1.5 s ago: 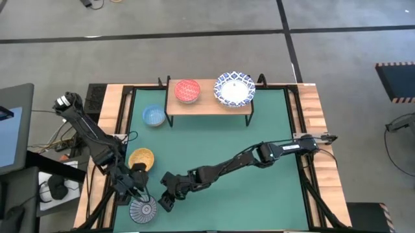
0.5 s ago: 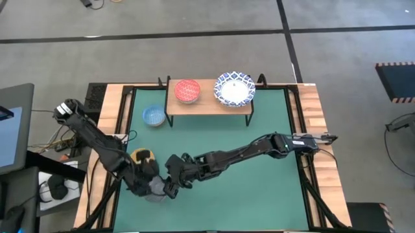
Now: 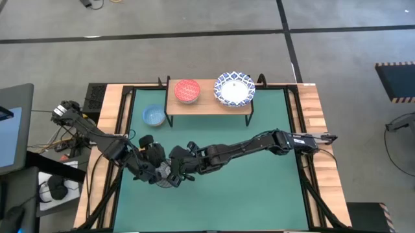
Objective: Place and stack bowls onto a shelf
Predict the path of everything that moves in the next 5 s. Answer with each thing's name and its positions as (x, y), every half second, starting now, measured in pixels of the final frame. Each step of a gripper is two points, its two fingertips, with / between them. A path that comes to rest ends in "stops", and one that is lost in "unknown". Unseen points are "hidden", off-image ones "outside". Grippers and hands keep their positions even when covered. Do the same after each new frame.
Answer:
gray striped bowl: (167, 174) (177, 134) (187, 94) (190, 85) (190, 89) stops
light blue bowl: (154, 115) (154, 115) (154, 115) (154, 115) (154, 115) (154, 115) (153, 115) (152, 115) (151, 114) (157, 105) (166, 93)
robot's left gripper: (166, 160)/(166, 160) (167, 151)/(167, 153) (150, 111)/(153, 115) (149, 113)/(153, 115) (148, 106)/(152, 107) (145, 102)/(149, 103) (140, 109)/(144, 110) (142, 115)/(146, 115) (144, 115)/(145, 115) (137, 98)/(137, 98) (146, 76)/(146, 76)
robot's right gripper: (172, 164)/(177, 157) (177, 153)/(178, 152) (194, 89)/(195, 89) (196, 77)/(196, 76) (194, 81)/(195, 79) (191, 76)/(198, 71) (198, 78)/(203, 72) (206, 69)/(212, 63) (206, 73)/(212, 66) (199, 76)/(205, 68) (183, 72)/(188, 60)

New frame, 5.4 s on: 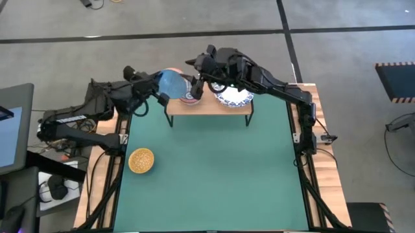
light blue bowl: (172, 83) (177, 81) (187, 83) (188, 85) (190, 87) (191, 88) stops
robot's left gripper: (161, 71)/(161, 71) (164, 68)/(164, 69) (175, 74)/(178, 77) (174, 73)/(178, 77) (168, 88)/(171, 91) (169, 97)/(172, 99) (154, 100)/(157, 102) (146, 116)/(149, 119) (142, 125)/(145, 127) (142, 145)/(143, 147) (143, 149)/(144, 151)
robot's right gripper: (180, 74)/(186, 63) (185, 77)/(189, 68) (192, 70)/(193, 69) (195, 68)/(195, 67) (198, 78)/(199, 77) (196, 81)/(197, 79) (193, 79)/(199, 75) (183, 74)/(187, 71) (182, 80)/(186, 76) (183, 78)/(187, 73) (183, 86)/(187, 82)

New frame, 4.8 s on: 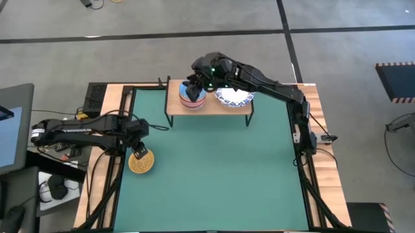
yellow patterned bowl: (141, 161) (148, 153) (155, 146) (170, 117) (175, 108) (181, 113) (188, 112) (191, 85) stops
robot's left gripper: (142, 147)/(144, 150) (143, 149)/(143, 150) (151, 138)/(151, 138) (163, 105)/(163, 105) (171, 95)/(171, 95) (180, 98)/(180, 98) (183, 95)/(183, 95) (177, 97)/(177, 97) (185, 114)/(185, 114) (188, 113)/(188, 113) (185, 106)/(185, 106)
robot's right gripper: (183, 83)/(187, 78) (181, 90)/(186, 85) (183, 109)/(188, 104) (181, 112)/(187, 104) (187, 105)/(193, 98) (189, 103)/(193, 97) (194, 100)/(194, 99) (198, 80)/(199, 79) (207, 76)/(208, 76) (204, 80)/(205, 80) (200, 82)/(201, 81)

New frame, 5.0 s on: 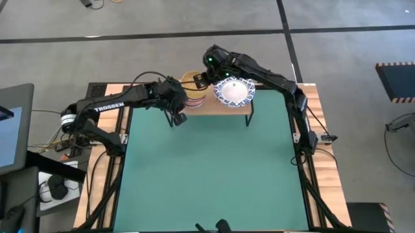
robot's left gripper: (185, 106)/(185, 106) (180, 101)/(180, 101) (167, 95)/(167, 95) (162, 91)/(162, 91) (167, 92)/(167, 92) (159, 86)/(159, 86) (161, 97)/(161, 97) (152, 104)/(152, 104) (162, 116)/(162, 116) (162, 114)/(162, 115) (157, 120)/(157, 120)
robot's right gripper: (200, 82)/(201, 81) (199, 84)/(201, 83) (195, 81)/(199, 80) (200, 80)/(205, 79) (200, 85)/(205, 83) (207, 76)/(211, 73) (204, 92)/(206, 86) (214, 101)/(214, 97) (236, 111)/(236, 110) (258, 122)/(258, 122) (265, 133)/(265, 133)

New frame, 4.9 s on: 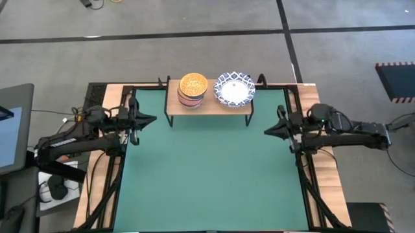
robot's left gripper: (158, 117)/(158, 117) (155, 121)/(155, 121) (163, 124)/(163, 124) (164, 130)/(164, 130) (161, 131)/(161, 131) (163, 131)/(163, 131) (164, 136)/(164, 136) stops
robot's right gripper: (263, 132)/(263, 132) (268, 136)/(268, 136) (269, 137)/(269, 137) (265, 141)/(265, 140) (264, 142)/(264, 142) (263, 145)/(262, 144) stops

